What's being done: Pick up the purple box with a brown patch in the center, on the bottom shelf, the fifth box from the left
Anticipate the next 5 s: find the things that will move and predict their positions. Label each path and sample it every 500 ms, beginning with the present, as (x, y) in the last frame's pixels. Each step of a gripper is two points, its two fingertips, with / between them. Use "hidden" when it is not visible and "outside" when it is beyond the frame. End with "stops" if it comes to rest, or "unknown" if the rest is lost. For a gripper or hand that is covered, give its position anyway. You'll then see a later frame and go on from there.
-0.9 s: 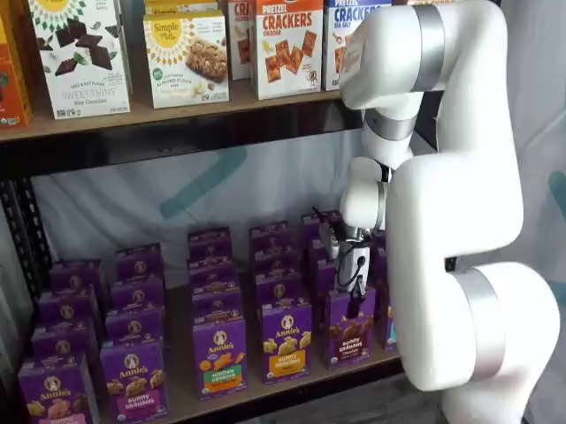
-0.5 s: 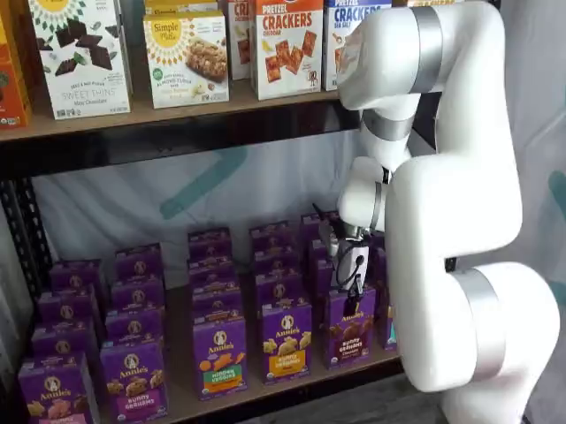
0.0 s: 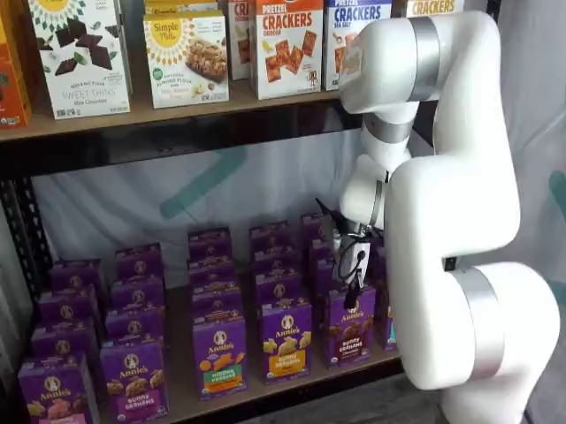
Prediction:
purple chocolate Bunny Grahams box: (349, 327) (349, 327) (349, 327) (349, 327) (349, 327) (349, 327) (350, 327) (350, 328) (352, 329) (355, 334) (362, 342)
robot gripper: (348, 309)/(341, 293) (348, 314)/(342, 297) (349, 318)/(343, 301) (349, 321)/(343, 304) (349, 321)/(344, 306) (349, 321)/(345, 309) (348, 321)/(345, 311) (348, 320)/(345, 311) (348, 319)/(345, 311) (351, 323)/(348, 315) (356, 330)/(354, 322)

